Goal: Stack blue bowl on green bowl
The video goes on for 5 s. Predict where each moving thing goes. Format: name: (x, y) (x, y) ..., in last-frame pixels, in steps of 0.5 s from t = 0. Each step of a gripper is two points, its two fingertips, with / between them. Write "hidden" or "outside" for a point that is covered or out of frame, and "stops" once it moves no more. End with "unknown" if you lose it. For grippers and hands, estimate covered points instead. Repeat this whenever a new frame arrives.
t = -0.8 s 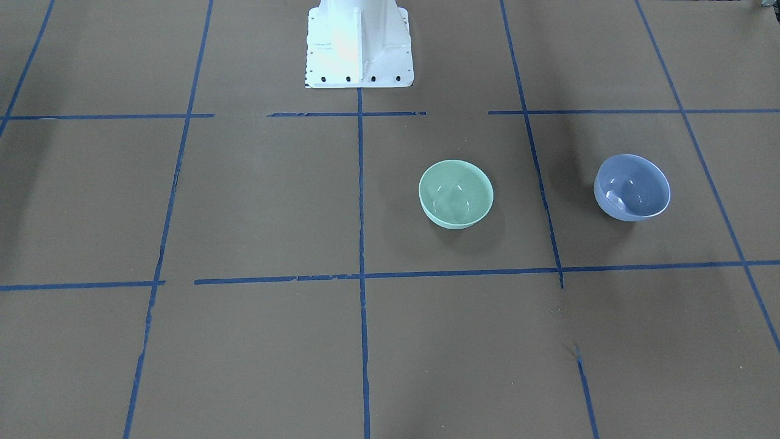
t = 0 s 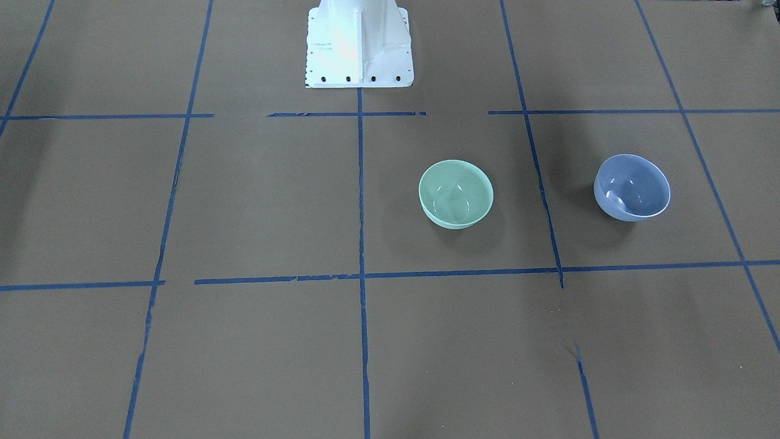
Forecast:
blue bowl: (631, 189) (631, 189) (631, 189) (631, 189) (632, 187) (640, 168) (648, 149) (631, 141) (563, 152) (496, 164) (464, 174)
robot's left gripper: outside (777, 182)/(733, 179) (713, 181)/(674, 180) (678, 184)/(642, 183) (663, 186)/(644, 186) (653, 180)/(651, 180) (683, 150)/(681, 150) (660, 135)/(657, 135) (540, 146)/(538, 146) (502, 166)/(500, 166) (494, 169)/(492, 169)

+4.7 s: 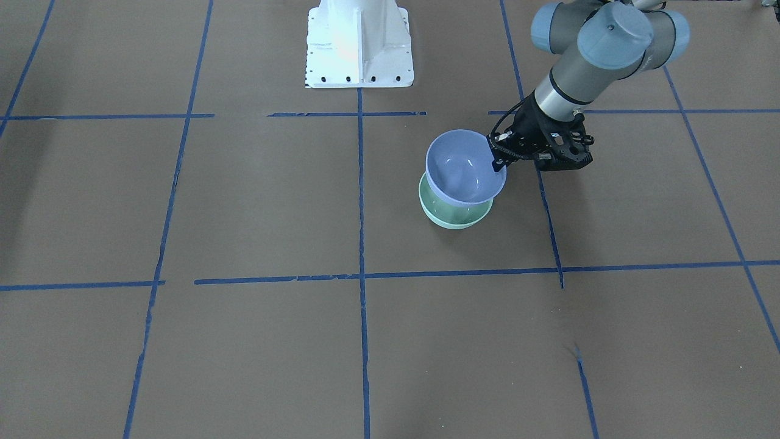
blue bowl: (466, 169) (462, 178) (459, 186) stops
robot's left gripper: (497, 167)/(495, 167) (493, 169)/(490, 169) (499, 171)/(480, 171) (520, 167)/(481, 166) (632, 192)/(584, 185) outside/(723, 194) outside outside outside outside outside

